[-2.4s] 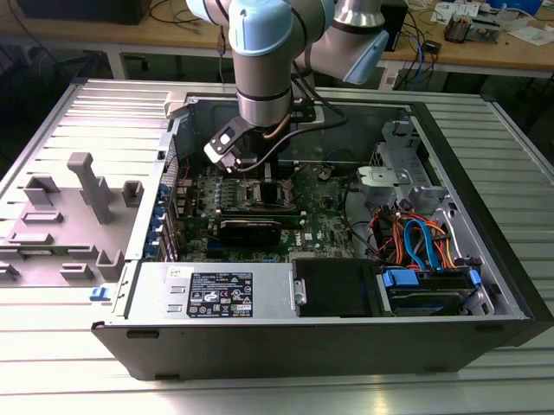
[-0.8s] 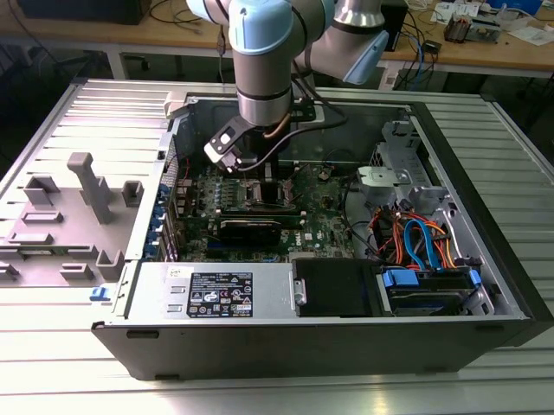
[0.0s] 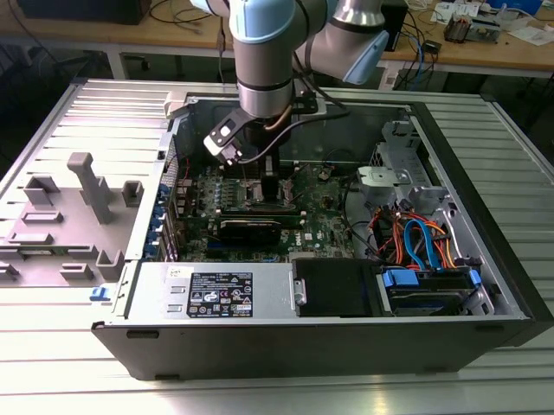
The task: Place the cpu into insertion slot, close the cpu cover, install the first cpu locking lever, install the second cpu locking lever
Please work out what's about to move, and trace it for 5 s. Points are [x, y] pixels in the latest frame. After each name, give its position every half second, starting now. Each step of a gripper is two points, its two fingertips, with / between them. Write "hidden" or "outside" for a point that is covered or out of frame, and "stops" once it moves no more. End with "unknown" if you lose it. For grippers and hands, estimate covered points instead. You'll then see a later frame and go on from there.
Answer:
gripper: [270, 201]/[270, 181] [271, 197]/[270, 177] [271, 196]/[270, 176] [271, 193]/[270, 181] [270, 187]/[270, 187] stops

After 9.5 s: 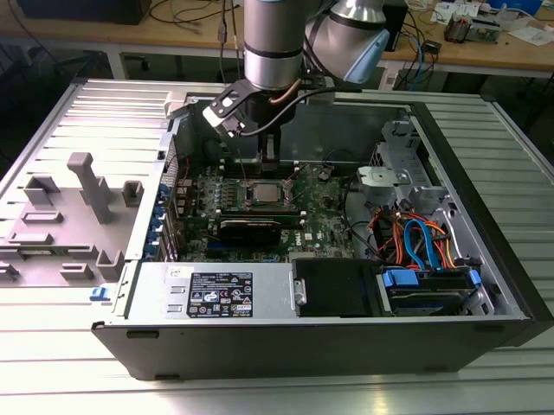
gripper: [267, 177]/[267, 177] [267, 174]/[267, 174] [267, 174]/[267, 174] [267, 171]/[267, 170] [268, 168]/[268, 167] [269, 167]/[269, 167] [274, 167]/[274, 167] [278, 167]/[278, 167] stops

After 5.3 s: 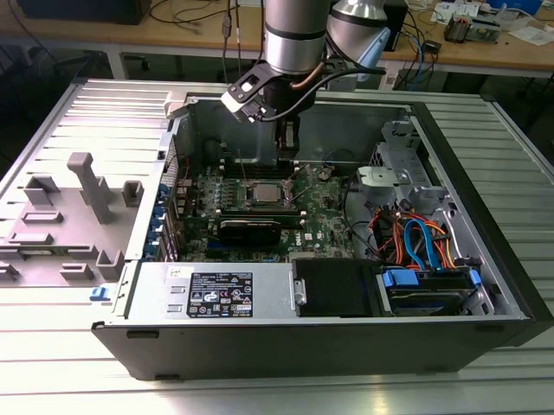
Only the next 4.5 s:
gripper: [283, 168]/[283, 167] [285, 168]/[285, 167] [289, 168]/[289, 167] [293, 168]/[293, 168] [296, 168]/[296, 168] [299, 168]/[299, 168] [301, 168]/[301, 168] [302, 168]/[302, 168] [304, 168]/[304, 168] [308, 168]/[308, 168]

